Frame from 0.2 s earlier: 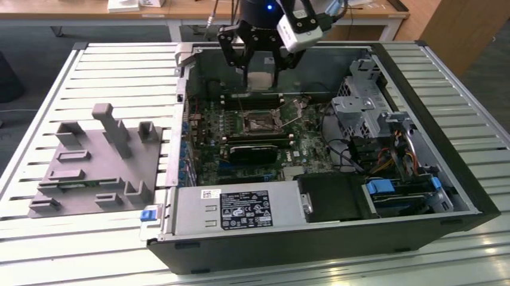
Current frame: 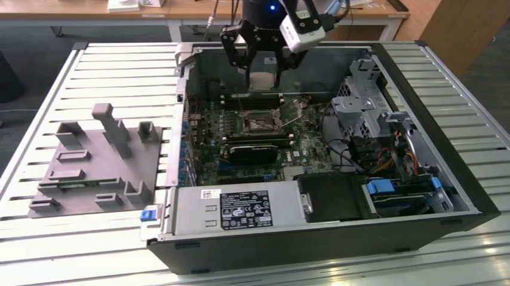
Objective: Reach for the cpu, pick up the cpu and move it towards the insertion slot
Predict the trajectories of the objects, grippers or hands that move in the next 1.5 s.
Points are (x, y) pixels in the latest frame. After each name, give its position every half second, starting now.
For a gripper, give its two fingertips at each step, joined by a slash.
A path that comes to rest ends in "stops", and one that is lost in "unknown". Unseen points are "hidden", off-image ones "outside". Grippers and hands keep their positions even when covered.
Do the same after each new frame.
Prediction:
silver square cpu: (262, 80) (272, 80) (281, 81) (287, 81)
gripper: (278, 85)/(253, 84) (287, 85)/(263, 84) (296, 85)/(272, 84) (304, 85)/(280, 84)

